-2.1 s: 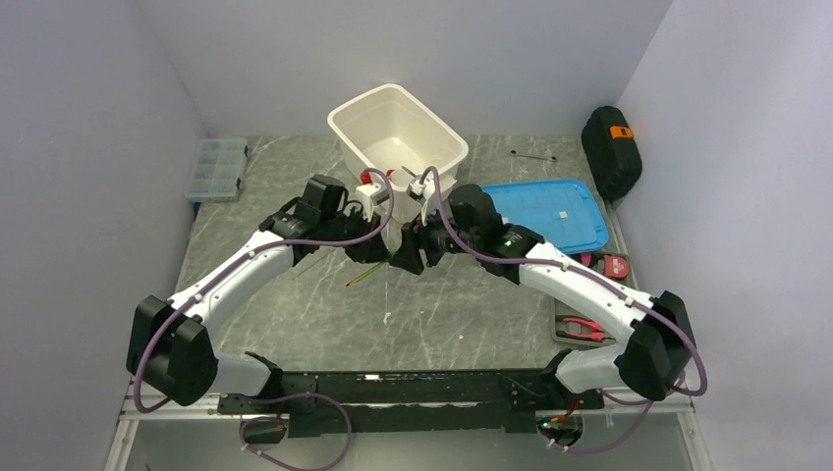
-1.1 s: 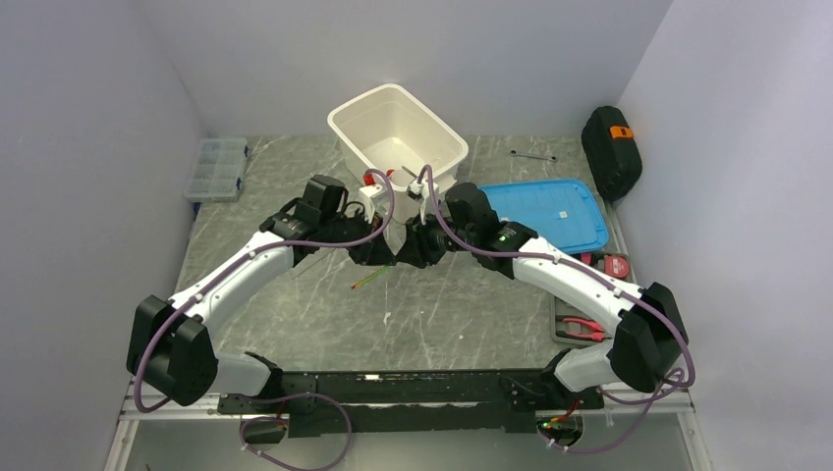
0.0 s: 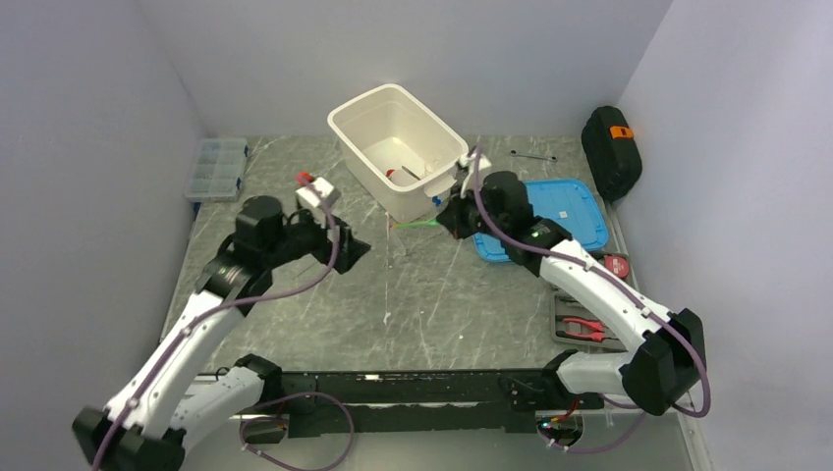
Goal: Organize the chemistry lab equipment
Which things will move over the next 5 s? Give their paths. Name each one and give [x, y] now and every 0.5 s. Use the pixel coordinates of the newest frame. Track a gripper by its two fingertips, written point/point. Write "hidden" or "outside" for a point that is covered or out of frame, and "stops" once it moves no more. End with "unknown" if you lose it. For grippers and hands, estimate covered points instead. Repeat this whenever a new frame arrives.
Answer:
green plastic spatula: [419, 224] [433, 136] [433, 137] [422, 136] hidden hidden [421, 168] stops
thin glass rod: [327, 254] [327, 254] [327, 254] [327, 254] [327, 254] [327, 254] [327, 254] [327, 254] [327, 254] [328, 258] [335, 268]
robot's left gripper: [342, 221]/[370, 245] [299, 211]/[337, 223] [295, 211]/[334, 221] [295, 211]/[333, 222] [295, 211]/[333, 222] [297, 211]/[336, 223] [306, 223]/[340, 231] [307, 248]/[334, 253] [308, 258]/[329, 260] [324, 261]/[338, 262] [339, 265]/[347, 268]
robot's right gripper: [438, 217]/[439, 217] [454, 137]/[454, 137] [444, 140]/[445, 140] [429, 135]/[429, 135] [427, 148]/[428, 148] [422, 147]/[434, 152] [411, 127]/[434, 131] [433, 143]/[460, 143] [450, 161]/[475, 161] [452, 162]/[477, 164] [453, 166]/[478, 168]

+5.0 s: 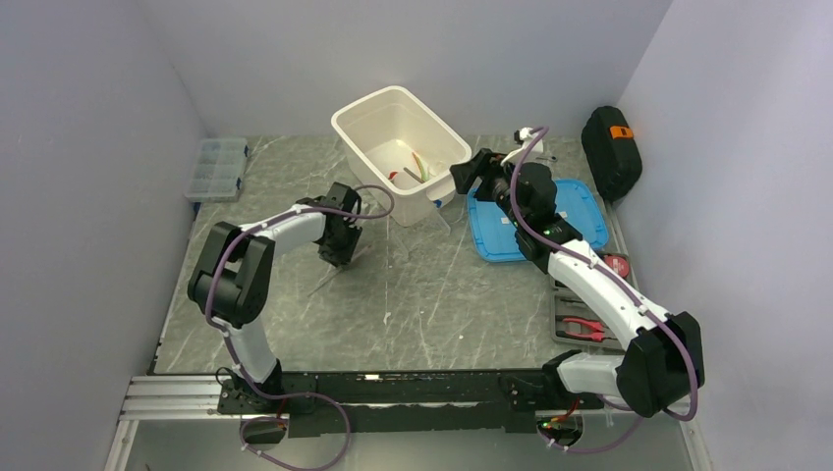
thin glass rod: [336, 269] [338, 273] [344, 260] [354, 232] [362, 216] [364, 216] [371, 212] [404, 179] [411, 144] [405, 152] [394, 163]
robot's left gripper: [339, 265]/[347, 268] [345, 267]/[345, 267] [346, 266]/[346, 266] [360, 231]/[360, 231] [366, 229]/[366, 229] [369, 229]/[369, 229] [361, 227]/[375, 233] [327, 213]/[359, 225] [314, 215]/[349, 226] stops
robot's right gripper: [453, 166]/[478, 169] [455, 168]/[479, 171] [461, 168]/[486, 171] [436, 180]/[454, 180] [374, 205]/[388, 203] [364, 209]/[371, 207] [368, 207]/[368, 207] [405, 155]/[405, 155] [400, 121]/[401, 121] [395, 133]/[396, 133] [386, 158]/[387, 158]

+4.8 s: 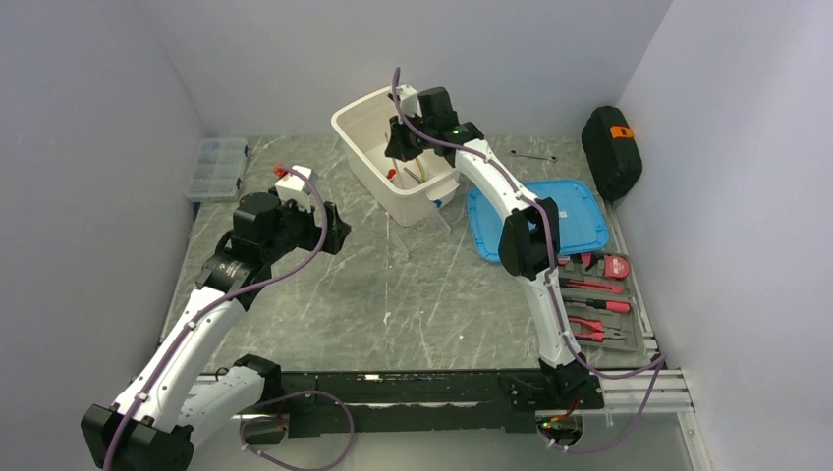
thin glass rod: [394, 160] [395, 169] [409, 174] stops
blue plastic lid: [538, 219] [538, 219] [538, 219] [538, 219] [538, 219] [538, 219] [538, 219] [538, 221] [550, 231] [559, 232] [553, 213]
robot's right gripper: [388, 154]/[388, 154] [385, 163]/[389, 161] [383, 164]/[395, 158] [389, 132]/[409, 122] [456, 181]/[482, 173] [463, 237]/[484, 226] [469, 252]/[485, 243] [477, 261]/[488, 255] [482, 257]/[485, 255] [487, 236]/[487, 236] [495, 202]/[495, 202]

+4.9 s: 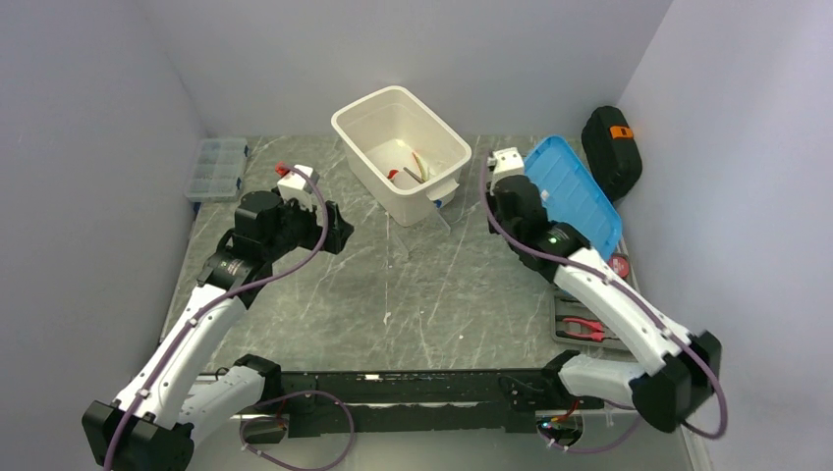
blue plastic lid: [561, 215] [494, 203] [442, 213] [435, 221] [457, 224] [436, 210] [419, 200] [416, 199] [408, 200] [411, 198] [444, 190]
robot's left gripper: [318, 216]/[352, 226] [349, 194]/[375, 201] [377, 198]/[397, 199] [386, 204]/[405, 204] [398, 214]/[399, 214] [381, 205]/[384, 205] [361, 194]/[364, 193] [356, 195]/[358, 194] [350, 198]/[352, 198] [345, 198]/[358, 192] [306, 174]/[337, 179]
robot's right gripper: [496, 206]/[496, 206] [448, 221]/[448, 221] [401, 246]/[401, 246] [384, 263]/[384, 263] [379, 272]/[379, 272] [382, 273]/[408, 235] [385, 282]/[402, 244] [393, 265]/[408, 233] [405, 239]/[414, 220] [410, 227]/[413, 222] [438, 202]/[443, 198]

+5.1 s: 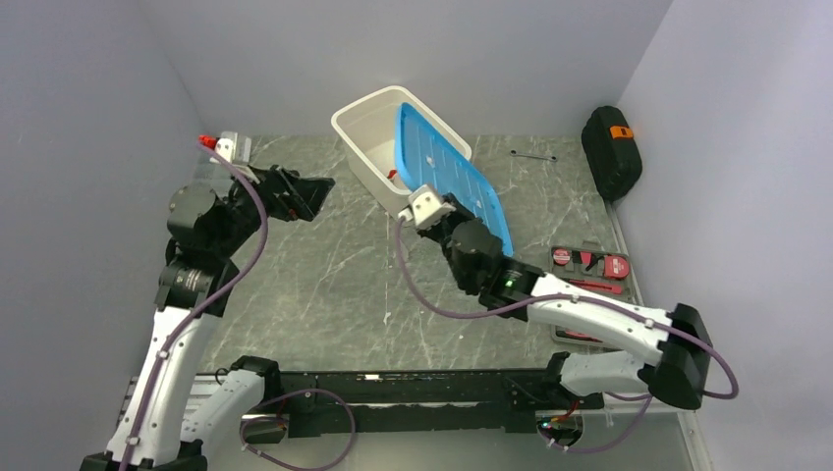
blue plastic lid: [450, 189] [423, 172] [394, 199] [383, 216] [378, 226] [373, 221] [366, 205] [358, 185] [357, 172] [402, 134] [414, 119]
robot's left gripper: [299, 172]/[332, 178] [322, 183]/[350, 204] [323, 189]/[348, 220] [325, 198]/[348, 227] [348, 232]/[349, 239] [348, 233]/[349, 240] [345, 227]/[347, 234] [336, 208]/[338, 214] [329, 192]/[331, 197] [314, 173]/[342, 186] [298, 183]/[331, 188]
robot's right gripper: [442, 197]/[447, 193] [435, 186]/[440, 181] [414, 213]/[415, 208] [415, 225]/[415, 219] [414, 230]/[414, 224] [411, 230]/[422, 196] [414, 223]/[432, 195] [423, 222]/[437, 201] [430, 208]/[431, 205] [454, 181]/[456, 180] [457, 153]/[458, 153]

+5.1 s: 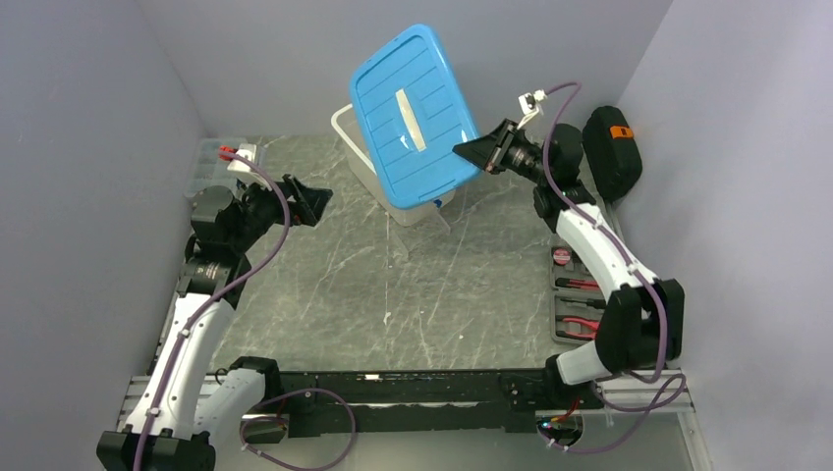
blue plastic lid: [413, 118] [407, 122] [403, 131] stops
robot's left gripper: [296, 184]/[330, 190] [295, 189]/[329, 194] [296, 191]/[330, 196] [297, 192]/[331, 197] [297, 193]/[331, 198] [293, 197]/[328, 203] stops
robot's right gripper: [454, 148]/[455, 148] [450, 135]/[451, 136] [448, 134]/[448, 135] [449, 135]/[450, 138] [459, 122]/[463, 133] [471, 128]/[483, 138] [463, 128]/[481, 132] [460, 140]/[477, 142] [459, 145]/[474, 146] stops

